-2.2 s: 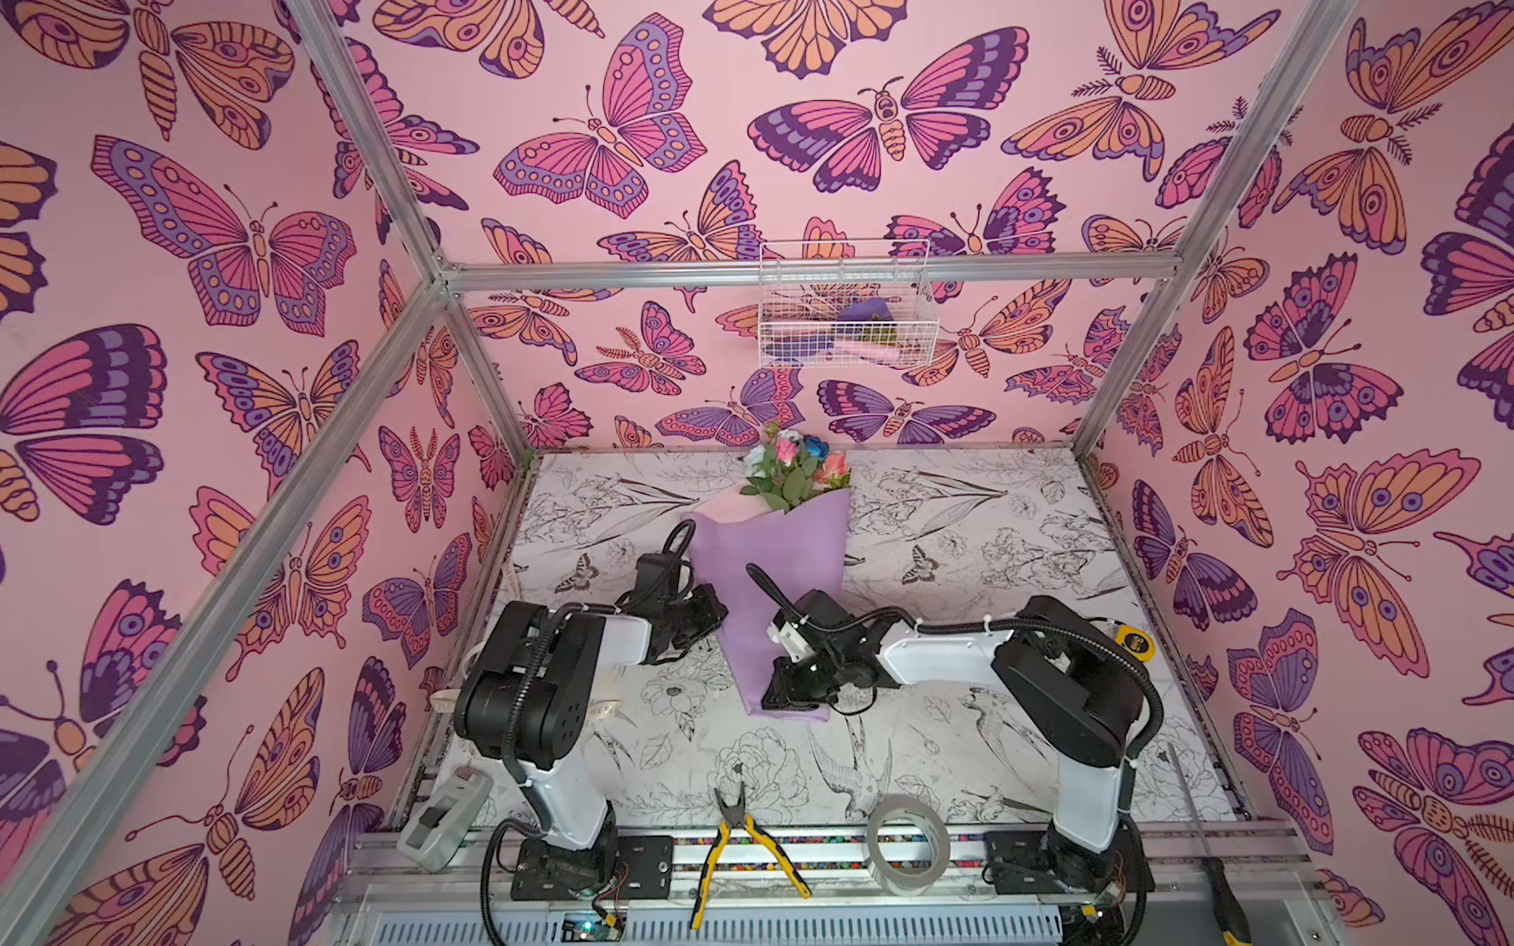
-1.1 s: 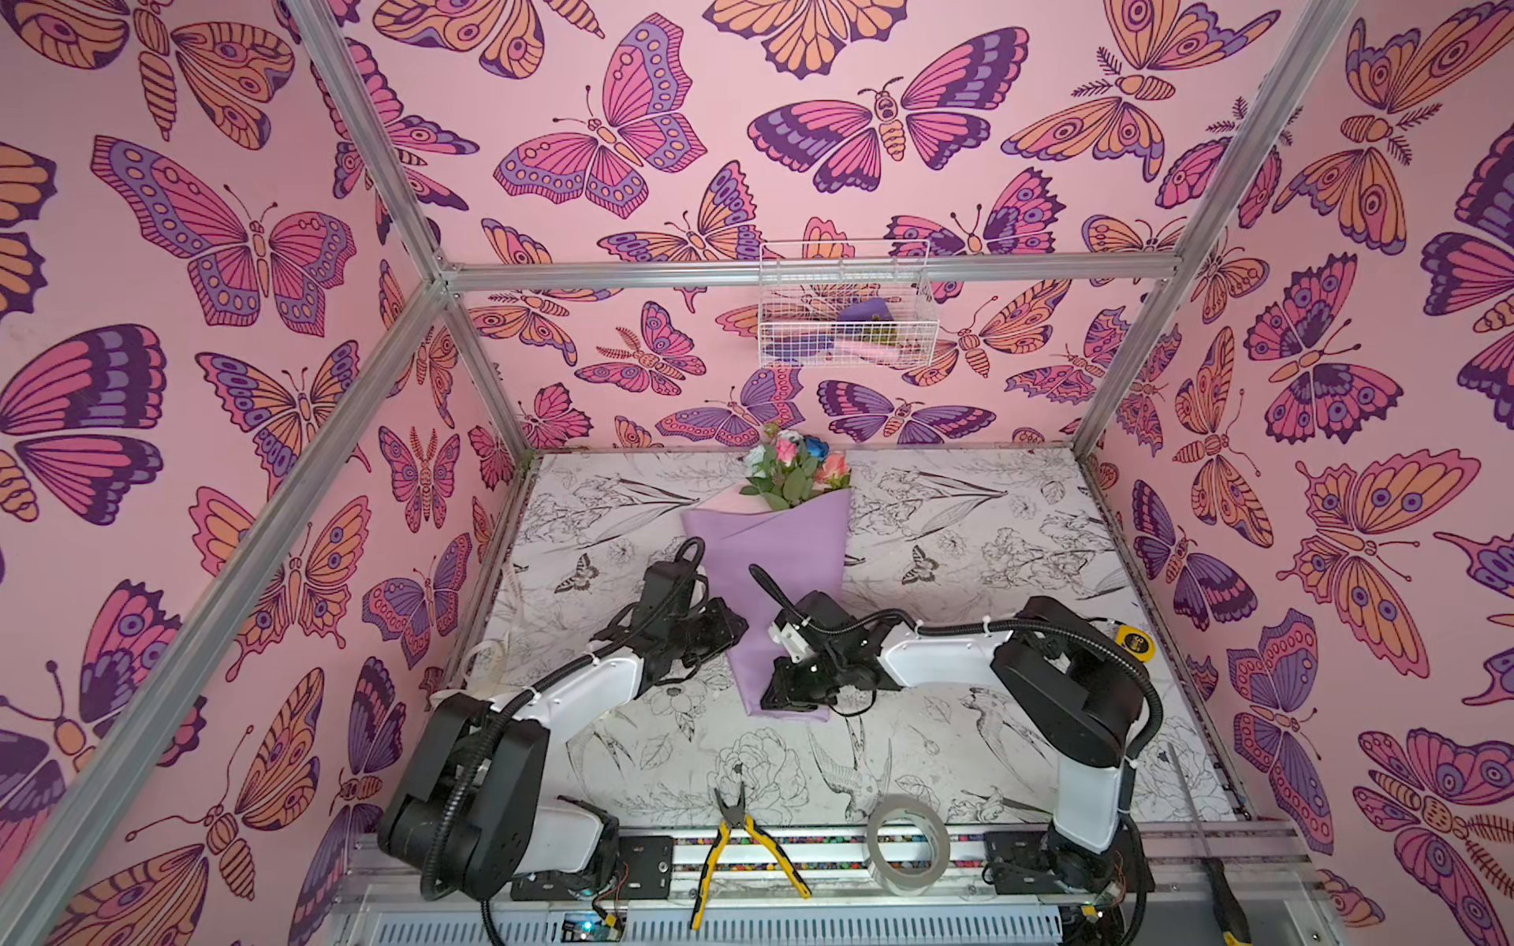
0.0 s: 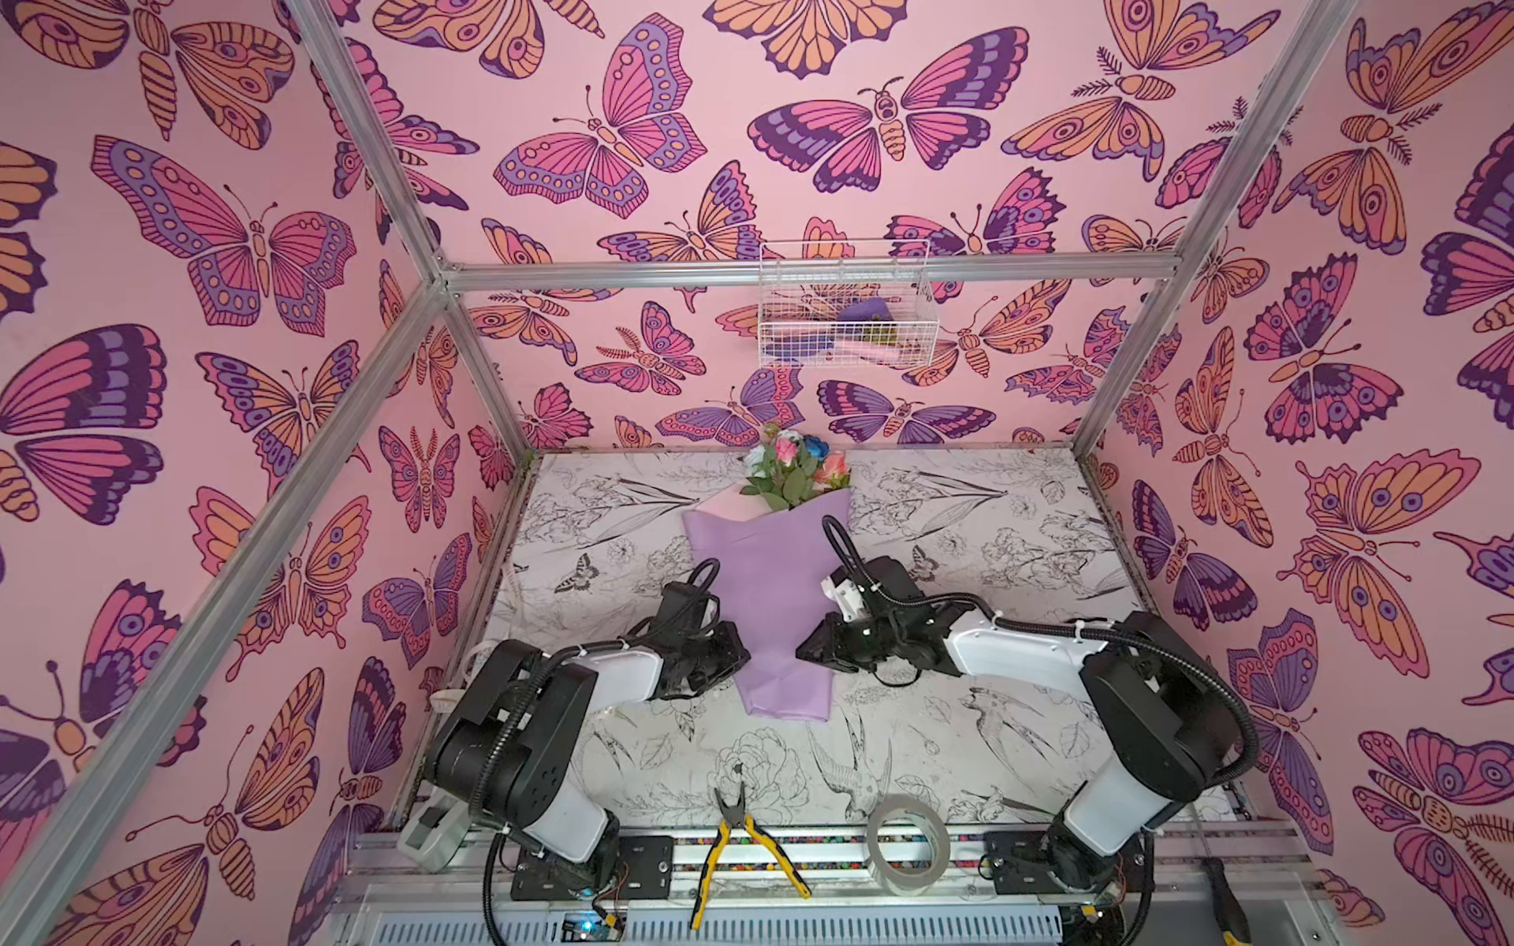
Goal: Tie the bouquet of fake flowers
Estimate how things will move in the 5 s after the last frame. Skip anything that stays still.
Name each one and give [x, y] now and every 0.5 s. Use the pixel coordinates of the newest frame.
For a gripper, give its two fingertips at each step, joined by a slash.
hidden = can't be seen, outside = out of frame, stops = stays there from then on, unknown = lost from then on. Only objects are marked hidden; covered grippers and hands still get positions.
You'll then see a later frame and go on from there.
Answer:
robot's left gripper: [748, 657]/[749, 657] [750, 656]/[751, 656] [750, 656]/[751, 656] [750, 656]/[751, 656] [750, 656]/[751, 656] [749, 656]/[753, 653] [735, 615]/[755, 601] [709, 622]/[746, 604] [710, 621]/[730, 612] [728, 613]/[729, 612] [726, 621]/[735, 615]
robot's right gripper: [798, 652]/[804, 655] [825, 643]/[831, 647] [827, 598]/[832, 602] [834, 542]/[839, 546] [847, 498]/[851, 503] [857, 486]/[870, 499] [874, 521]/[906, 543] [822, 581]/[858, 596] [801, 576]/[832, 592] [773, 570]/[800, 583] [819, 587]/[821, 587]

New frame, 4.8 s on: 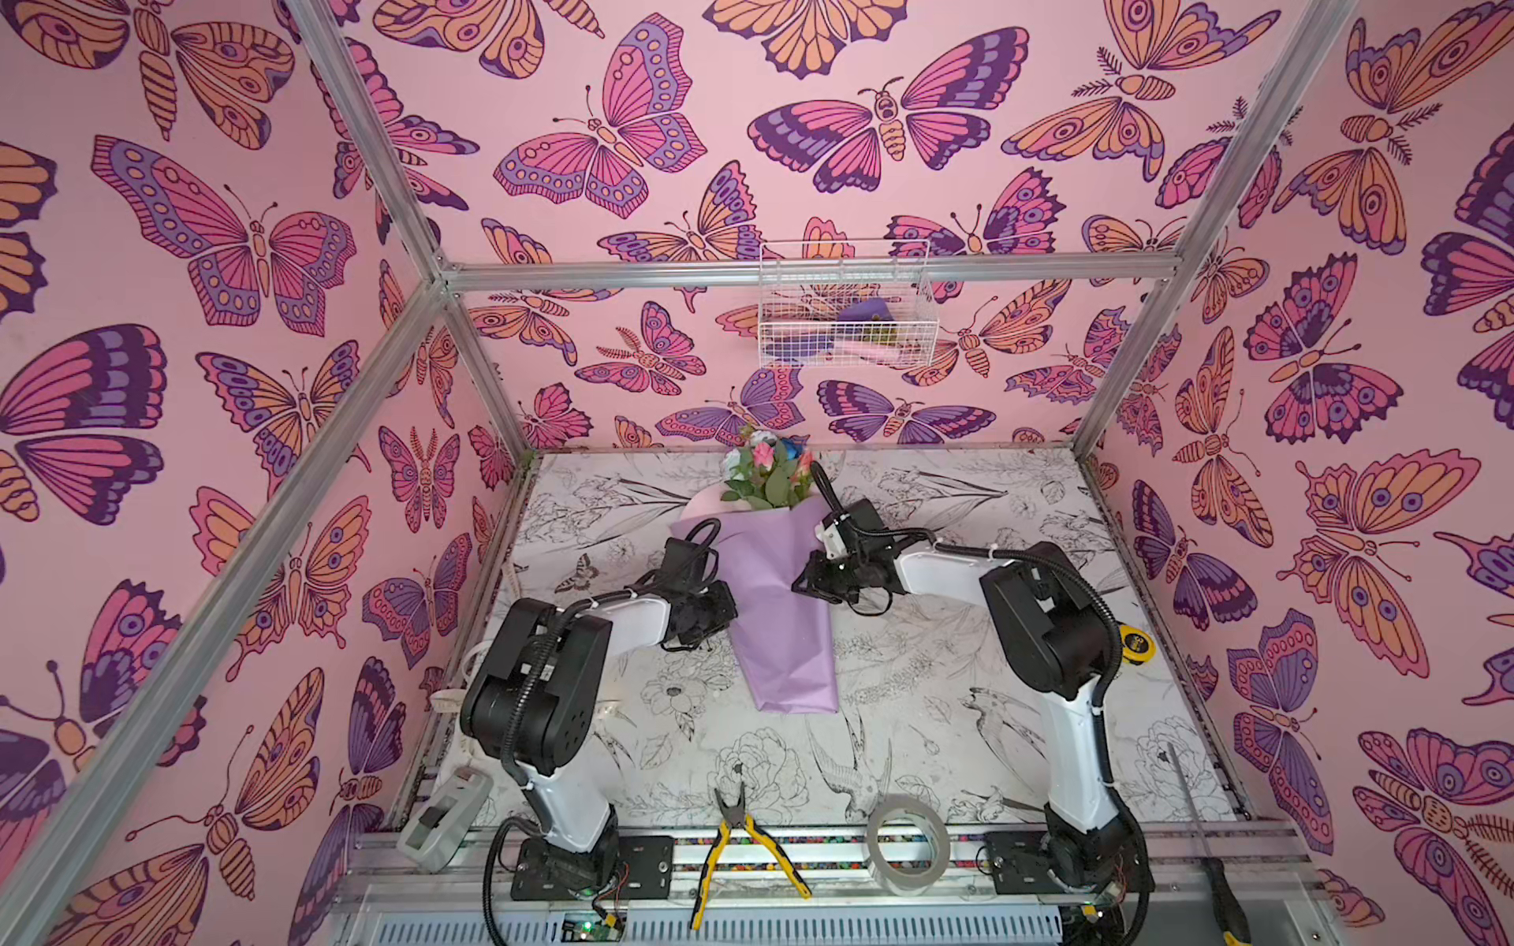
bouquet in purple wrapping paper: [769, 568] [844, 569] [919, 570] [958, 572] stops
robot's left gripper: [729, 615]/[730, 615] [719, 608]/[735, 599] [713, 612]/[732, 601] [711, 609]/[730, 598] [704, 611]/[728, 597] [713, 610]/[735, 598] [899, 584]/[909, 583] [942, 592]/[951, 590] [939, 604]/[942, 604] stops
robot's right gripper: [794, 584]/[801, 586] [885, 591]/[887, 591] [962, 587]/[963, 588] [992, 580]/[1030, 592] [1013, 577]/[1058, 593] [980, 631]/[1003, 638] [963, 634]/[977, 640] [955, 651]/[968, 657] [967, 652]/[977, 660] [994, 591]/[999, 598] [1006, 577]/[1009, 585]

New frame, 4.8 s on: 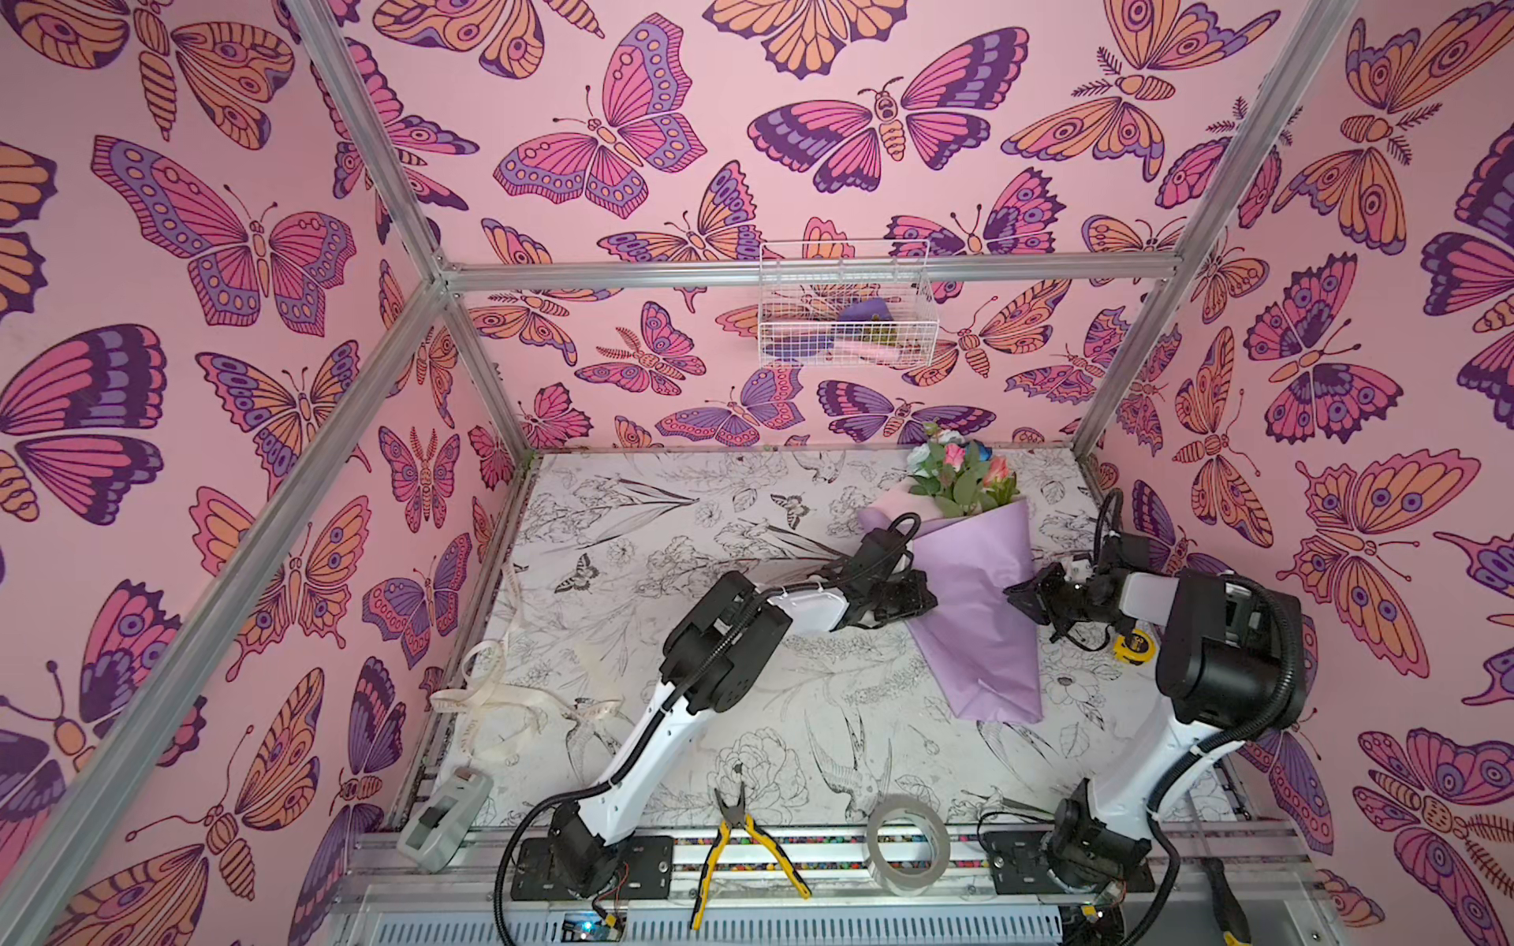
robot's left gripper: [939, 604]/[940, 604] [938, 604]/[939, 604] [939, 605]/[940, 604] [934, 606]/[935, 606] [932, 606]/[933, 606] [929, 606]/[930, 606] [911, 598]/[912, 598] [883, 585]/[893, 580] [834, 581]/[855, 572] [634, 599]/[675, 571] [538, 617]/[585, 588]
robot's right gripper: [1006, 590]/[1010, 598] [1011, 552]/[1014, 560] [1003, 509]/[1006, 517] [1008, 510]/[1012, 519] [1017, 588]/[1023, 598] [1004, 684]/[1011, 692] [990, 689]/[997, 697] [1005, 654]/[1017, 665] [1017, 638]/[1031, 648] [978, 630]/[991, 637] [962, 630]/[975, 636]

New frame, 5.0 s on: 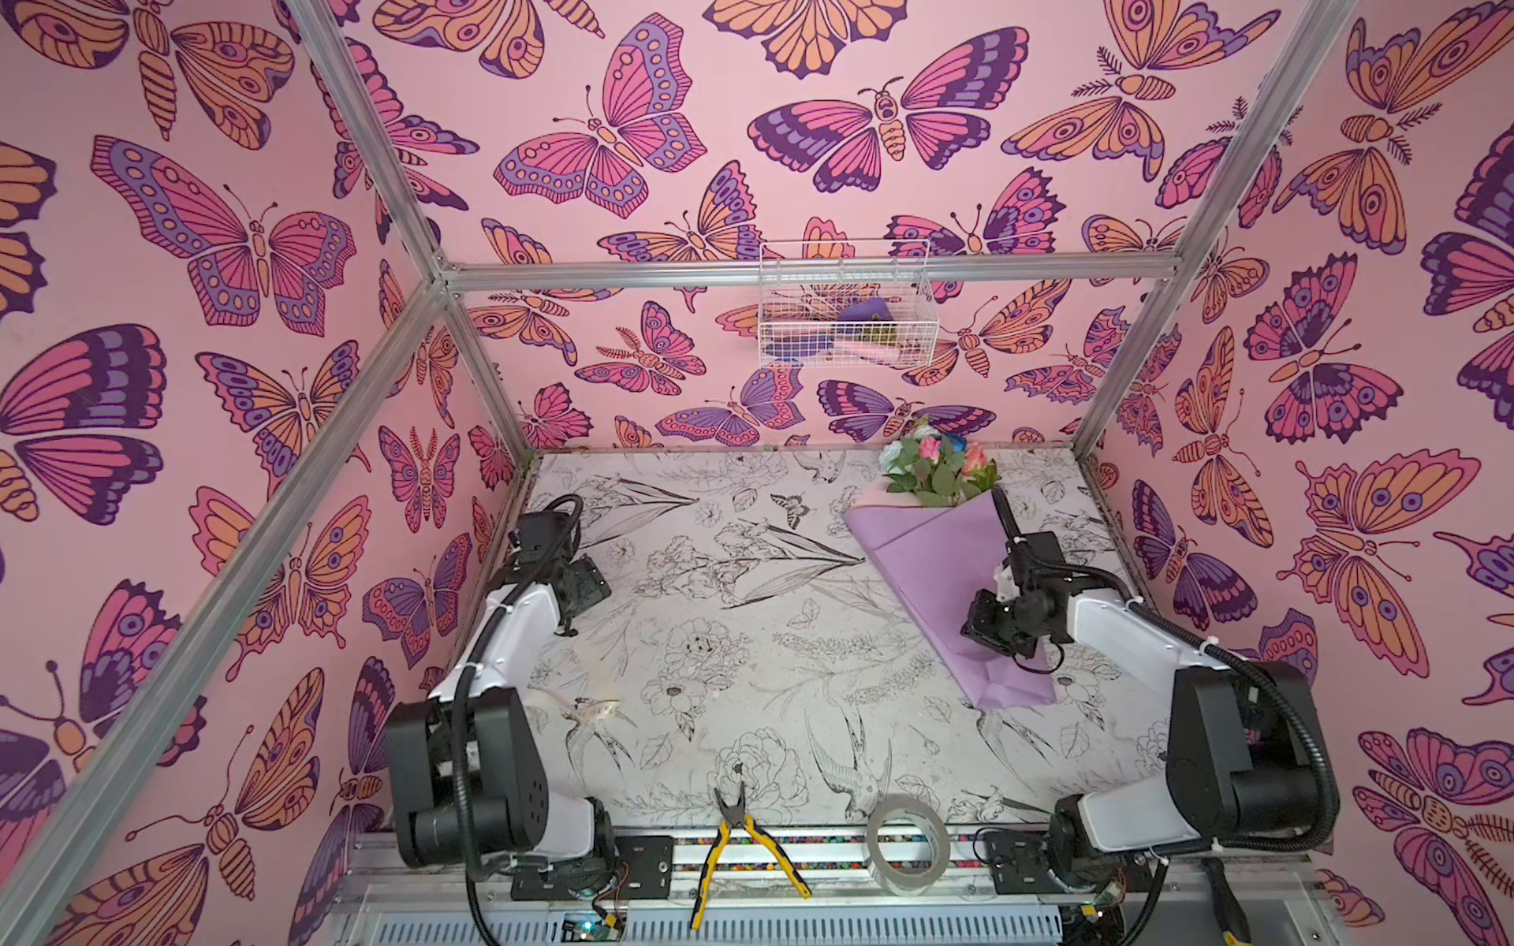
cream ribbon: [504, 700] [504, 700] [509, 695] [544, 662] [686, 610] [751, 630] [762, 646] [761, 650] [757, 650] [754, 647] [728, 638]
robot's left gripper: [541, 617]/[589, 588] [509, 615]/[548, 594] [522, 616]/[538, 606] [627, 549]/[627, 549] [886, 553]/[886, 553] [863, 632]/[895, 631] [674, 640]/[714, 632] [620, 668]/[659, 654] [623, 664]/[647, 653] [626, 651]/[627, 650] [548, 604]/[549, 603]
robot's right gripper: [963, 629]/[975, 636] [952, 635]/[964, 641] [950, 638]/[962, 644] [950, 636]/[960, 642] [945, 629]/[955, 634] [943, 626]/[953, 631] [941, 625]/[951, 630] [935, 617]/[945, 621] [932, 622]/[945, 624] [876, 669]/[914, 660] [898, 703]/[905, 700]

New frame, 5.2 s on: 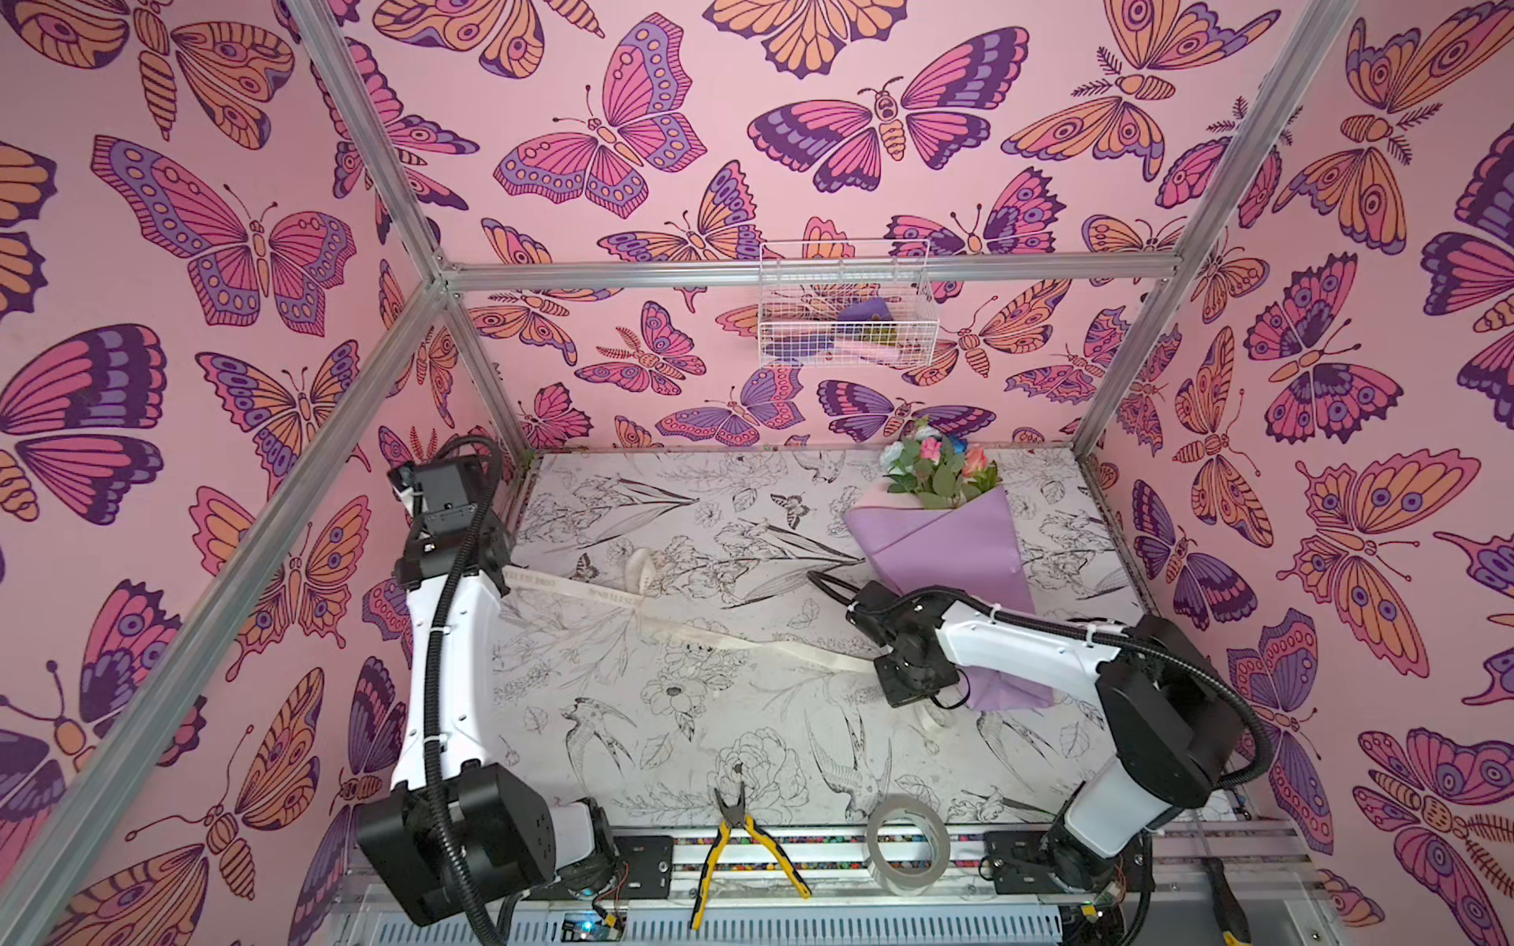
bouquet in purple wrapping paper: [953, 565] [953, 565] [953, 565] [955, 565] [957, 565] [958, 565] [953, 565] [939, 570] [932, 563] [945, 542] [905, 552]
robot's left gripper: [451, 543]/[452, 543] [383, 517]/[413, 506] [556, 490]/[607, 461] [819, 539]/[868, 524] [871, 582]/[917, 567] [890, 586]/[916, 578] [907, 585]/[908, 585] [911, 585]/[912, 584] [909, 589]/[916, 586] [816, 584]/[847, 569] [688, 599]/[731, 567]
robot's right gripper: [912, 686]/[912, 685] [917, 677]/[927, 675] [895, 633]/[948, 632] [1012, 557]/[1069, 579] [1008, 561]/[1056, 585] [984, 560]/[1026, 586] [946, 566]/[993, 585] [917, 589]/[967, 596] [943, 592]/[950, 592] [959, 583]/[964, 583] [927, 577]/[932, 579]

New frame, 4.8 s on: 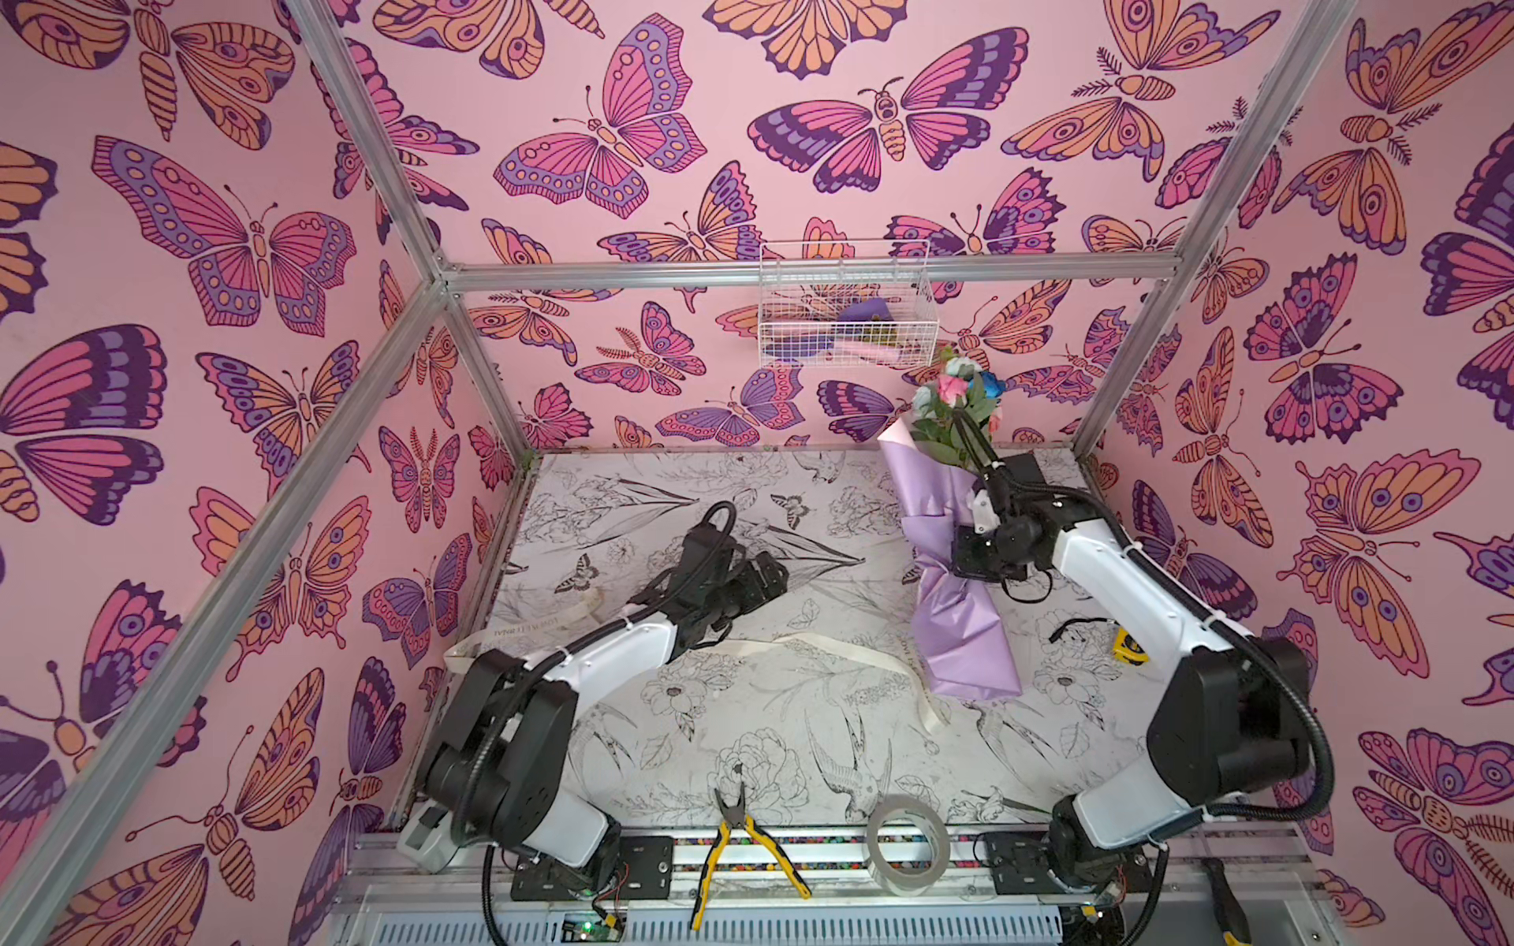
bouquet in purple wrapping paper: [953, 530] [831, 585] [769, 614] [757, 631] [776, 613] [792, 603] [795, 603] [796, 603] [801, 603] [812, 601] [827, 596]
cream ribbon: [710, 641] [710, 641] [710, 641] [710, 641] [710, 636] [712, 627] [712, 624] [712, 622] [745, 625] [801, 623] [817, 609]
robot's left gripper: [741, 598]/[785, 572] [632, 608]/[674, 570] [627, 622]/[670, 587] [679, 654]/[722, 622] [738, 668]/[774, 650] [766, 651]/[766, 651] [766, 652]/[766, 652] [766, 653]/[766, 653] [768, 647]/[769, 647] [788, 645]/[789, 644] [800, 636]/[801, 635]
robot's right gripper: [954, 563]/[959, 564] [835, 620]/[840, 621] [748, 654]/[752, 654] [756, 656]/[760, 656] [781, 634]/[785, 634] [791, 628]/[822, 631] [857, 637]/[898, 642] [939, 705]/[986, 716] [991, 681]/[992, 681] [1071, 591]/[1071, 591] [1105, 536]/[1105, 536]

